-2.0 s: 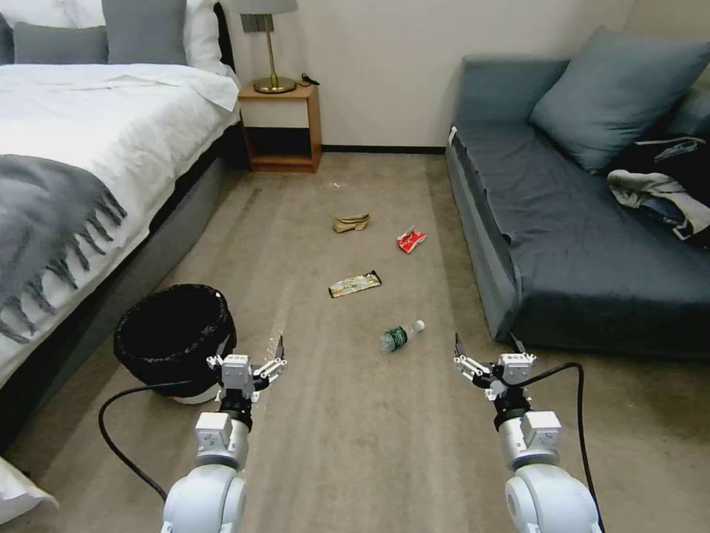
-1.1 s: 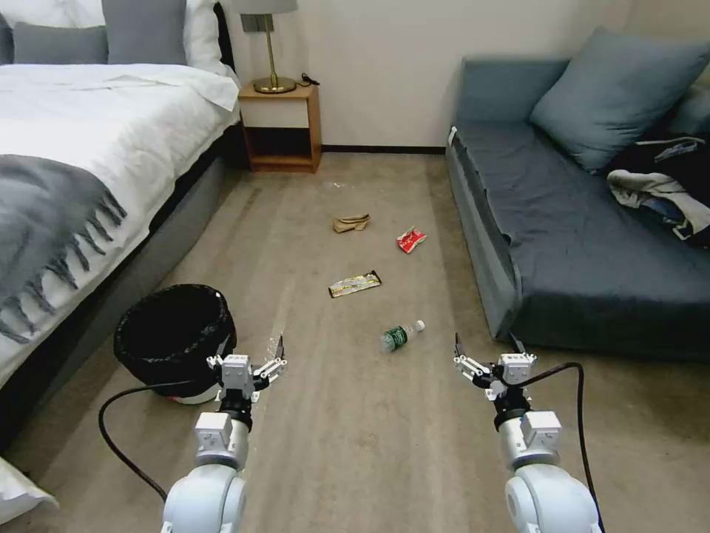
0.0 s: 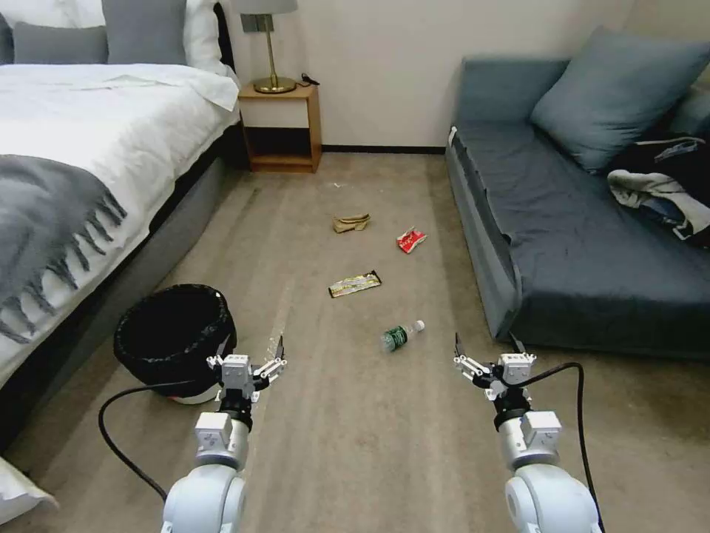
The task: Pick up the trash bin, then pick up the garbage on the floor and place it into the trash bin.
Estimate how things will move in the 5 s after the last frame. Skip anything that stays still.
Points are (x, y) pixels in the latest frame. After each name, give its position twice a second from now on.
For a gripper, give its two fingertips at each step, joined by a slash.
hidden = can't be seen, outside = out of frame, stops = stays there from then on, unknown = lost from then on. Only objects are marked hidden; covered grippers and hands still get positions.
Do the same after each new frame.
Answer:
robot's left gripper: (232, 337)/(282, 339) (144, 328)/(199, 312) (146, 334)/(203, 323) (131, 322)/(184, 305) (114, 360)/(157, 330) (97, 362)/(137, 332) (105, 365)/(144, 338) (111, 356)/(134, 341) (124, 348)/(127, 346) (125, 350)/(128, 348) (105, 332)/(109, 330)
robot's right gripper: (510, 334)/(458, 336) (507, 336)/(453, 335) (504, 330)/(448, 334) (495, 326)/(442, 332) (483, 326)/(431, 339) (477, 331)/(426, 346) (473, 337)/(422, 353) (468, 339)/(417, 356) (479, 333)/(427, 345) (484, 322)/(431, 331) (473, 319)/(422, 328)

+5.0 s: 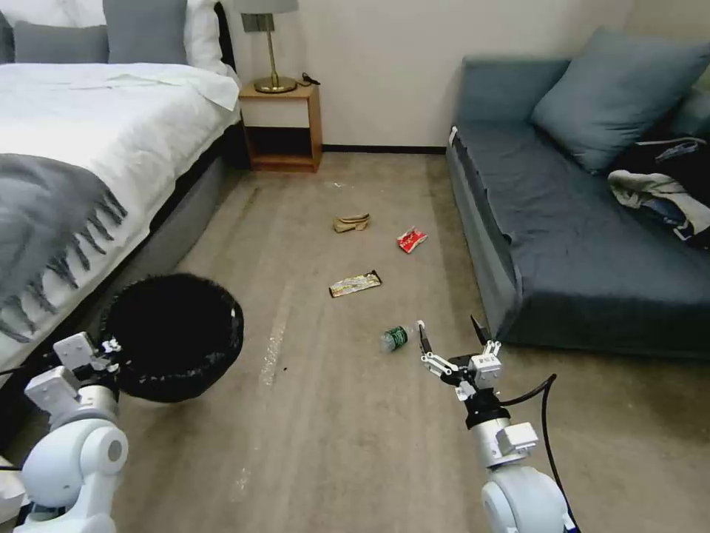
trash bin with black liner: (172, 338) (163, 356) (165, 355) (169, 355) (169, 356) (170, 352) (167, 354) (168, 354) (172, 354) (184, 353) (212, 349)
plastic bottle with green label: (402, 335) (402, 335) (402, 357) (407, 389) (413, 435) (416, 466) (416, 466) (417, 466) (418, 475) (395, 409) (262, 314)
yellow and silver wrapper: (355, 284) (355, 284) (354, 299) (354, 321) (354, 353) (354, 373) stops
red and white wrapper: (412, 240) (412, 240) (412, 251) (415, 267) (420, 289) (423, 304) stops
crumpled brown paper bag: (352, 223) (352, 223) (350, 233) (349, 247) (349, 266) (348, 278) stops
robot's left gripper: (105, 332)/(109, 330) (102, 344)/(106, 343) (102, 344)/(106, 342) (108, 345)/(112, 343) (107, 344)/(111, 343) (106, 344)/(110, 342) (104, 343)/(108, 341) (106, 343)/(110, 342) (111, 344)/(115, 343) (126, 342)/(130, 340) (153, 336)/(156, 334)
robot's right gripper: (473, 319)/(422, 328) (469, 323)/(419, 332) (463, 326)/(414, 336) (463, 324)/(414, 335) (460, 325)/(412, 336) (446, 354)/(399, 363) (437, 441)/(394, 438) (440, 458)/(399, 450) (433, 462)/(407, 458) (399, 401)/(388, 400) (271, 304)/(260, 307)

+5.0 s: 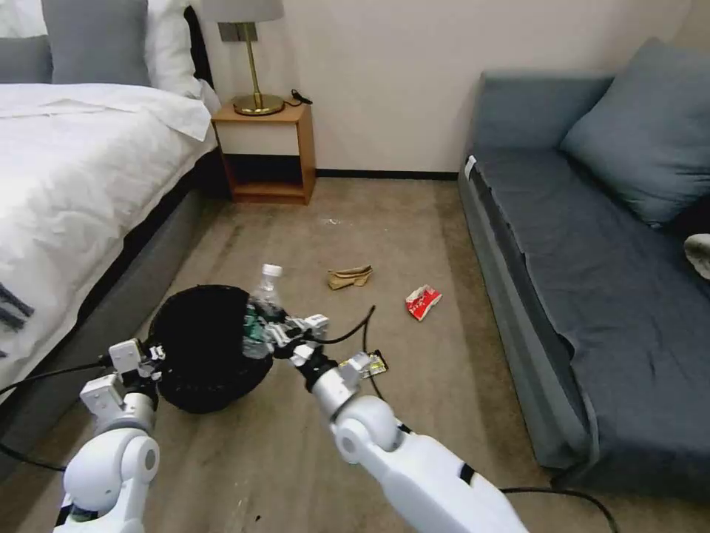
trash bin with black liner: (212, 349) (227, 350) (230, 351) (220, 351) (197, 356) (192, 357) (193, 355) (191, 357) (192, 358) stops
plastic bottle with green label: (262, 314) (230, 325) (222, 342) (221, 362) (193, 371) stops
yellow and silver wrapper: (354, 371) (354, 371) (354, 371) (354, 371) (354, 371) (354, 378) (354, 397) (355, 420) stops
red and white wrapper: (423, 303) (423, 303) (423, 303) (423, 303) (423, 303) (424, 307) (427, 320) (431, 336) (433, 343) stops
crumpled brown paper bag: (348, 278) (348, 278) (348, 278) (348, 278) (348, 278) (349, 281) (349, 292) (349, 306) stops
robot's left gripper: (153, 336)/(156, 334) (170, 337)/(173, 336) (171, 338)/(174, 337) (167, 338)/(170, 337) (134, 340)/(138, 339) (132, 341)/(136, 340) (133, 337)/(137, 336) (132, 339)/(135, 338) (132, 344)/(135, 343) (136, 342)/(140, 341) (137, 342)/(141, 341)
robot's right gripper: (271, 304)/(260, 307) (237, 315)/(226, 320) (231, 329)/(207, 341) (257, 321)/(214, 340) (370, 307)/(328, 324) (377, 323)/(337, 337) (375, 324)/(335, 338) (375, 335)/(337, 352) (387, 389)/(358, 411) (395, 393)/(368, 410) (389, 407)/(377, 415)

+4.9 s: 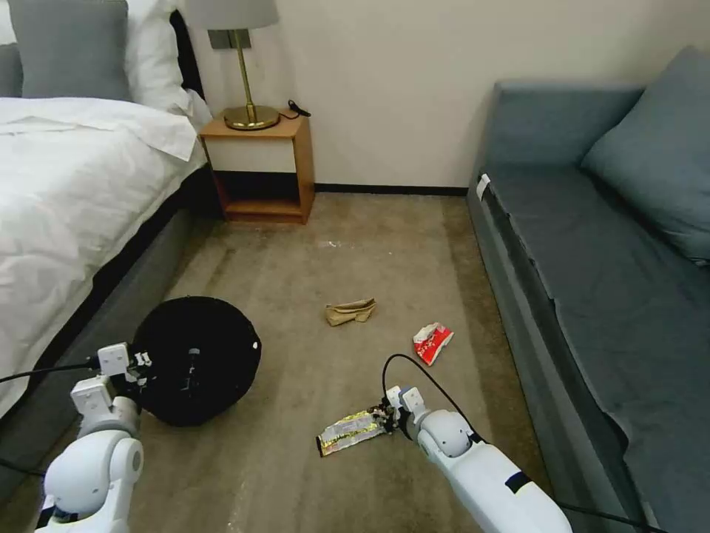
trash bin with black liner: (196, 360) (197, 358) (202, 358) (209, 359) (212, 359) (212, 360) (211, 360) (208, 356) (202, 354) stops
plastic bottle with green label: (192, 373) (194, 372) (200, 371) (208, 373) (209, 372) (208, 373) (207, 373) (204, 369) (199, 366) stops
yellow and silver wrapper: (355, 430) (352, 411) (345, 364) (309, 305) (283, 322) (254, 336) (227, 358) (215, 381) (210, 378) stops
crumpled brown paper bag: (349, 312) (349, 312) (349, 312) (349, 312) (349, 312) (349, 312) (349, 312) (349, 312) (349, 312) (349, 327) (348, 363)
robot's left gripper: (138, 342)/(142, 341) (138, 340)/(142, 340) (144, 341)/(147, 340) (154, 342)/(157, 341) (156, 339)/(160, 338) (157, 342)/(160, 341) (156, 344)/(159, 343) (154, 340)/(157, 340) (142, 338)/(146, 337) stops
robot's right gripper: (390, 406)/(375, 415) (385, 411)/(385, 411) (380, 363)/(379, 363) (346, 303)/(346, 303) (318, 319)/(318, 319) (294, 321)/(294, 321) (236, 330)/(236, 332) (249, 318)/(229, 337) (364, 293)/(323, 309) (406, 332)/(364, 345) (421, 327)/(379, 339)

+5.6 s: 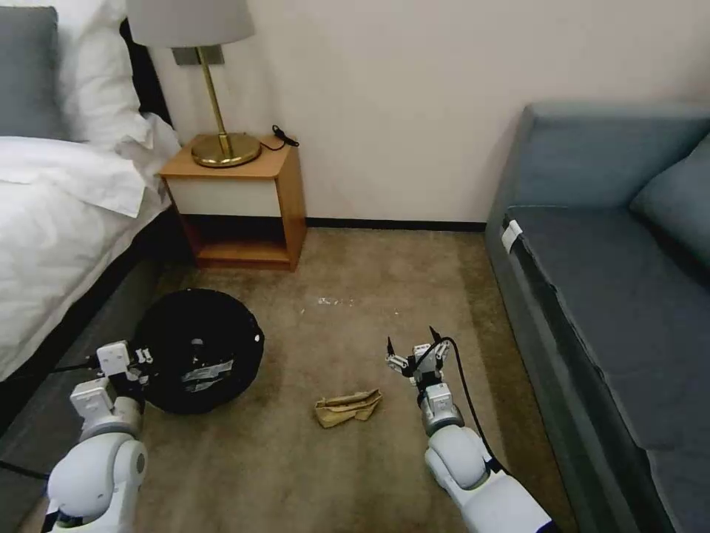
trash bin with black liner: (199, 351) (197, 350) (196, 349) (196, 348) (197, 348) (203, 353) (211, 358) (217, 356) (220, 355) (219, 355) (209, 354)
plastic bottle with green label: (197, 363) (197, 361) (197, 360) (197, 359) (198, 359) (202, 363) (209, 367) (216, 366) (218, 364) (219, 363) (210, 361)
yellow and silver wrapper: (209, 374) (208, 373) (208, 372) (208, 372) (209, 372) (214, 376) (220, 381) (226, 381) (228, 380) (227, 377) (217, 376)
red and white wrapper: hidden (454, 454) (454, 454) (454, 454) (446, 443) (405, 388) (314, 333) (237, 322) (212, 344) (215, 371) (209, 376)
robot's left gripper: (139, 337)/(142, 336) (137, 335)/(141, 334) (139, 334)/(142, 333) (138, 333)/(141, 332) (138, 333)/(142, 332) (143, 337)/(147, 336) (154, 342)/(157, 342) (161, 339)/(165, 338) (163, 339)/(167, 339) (162, 338)/(165, 337) (147, 338)/(151, 337)
robot's right gripper: (431, 329)/(390, 339) (446, 350)/(404, 358) (470, 412)/(426, 413) (473, 433)/(437, 430) (465, 436)/(452, 435) (438, 408)/(437, 408) (303, 316)/(303, 316) (233, 328)/(233, 328) (212, 340)/(209, 342) (231, 323)/(202, 342) (330, 329)/(295, 356)

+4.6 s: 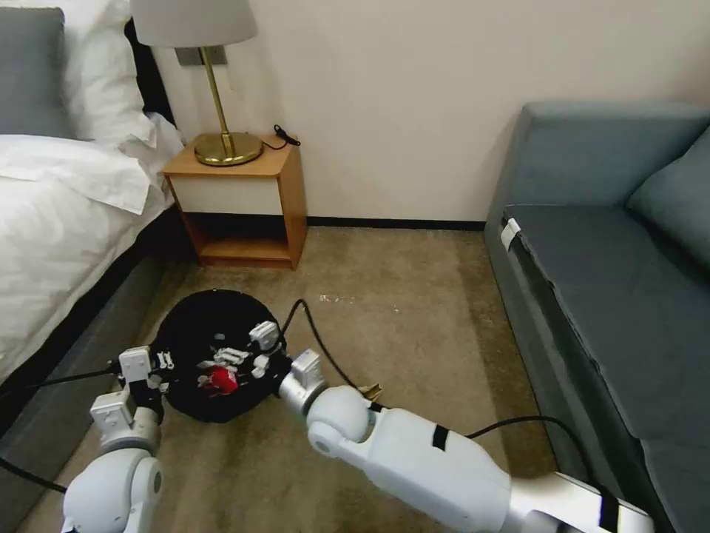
yellow and silver wrapper: (226, 376) (215, 375) (219, 372) (222, 370) (222, 371) (221, 372) (224, 372) (230, 371) (233, 370) (235, 368) (233, 362)
red and white wrapper: (217, 376) (206, 375) (212, 373) (215, 372) (215, 373) (214, 374) (217, 373) (224, 372) (228, 370) (230, 368) (227, 362)
crumpled brown paper bag: (347, 403) (347, 403) (347, 403) (348, 403) (345, 387) (323, 319) (280, 298) (223, 308) (201, 327) (208, 358) (203, 353)
robot's right gripper: (241, 316)/(208, 336) (341, 342)/(308, 369) (348, 373)/(329, 406) (370, 380)/(354, 411) (366, 389)/(359, 402) (337, 332)/(337, 332) (300, 303)/(300, 303) (238, 321)/(237, 321) (225, 330)/(216, 336) (243, 321)/(214, 343) (348, 243)/(307, 266)

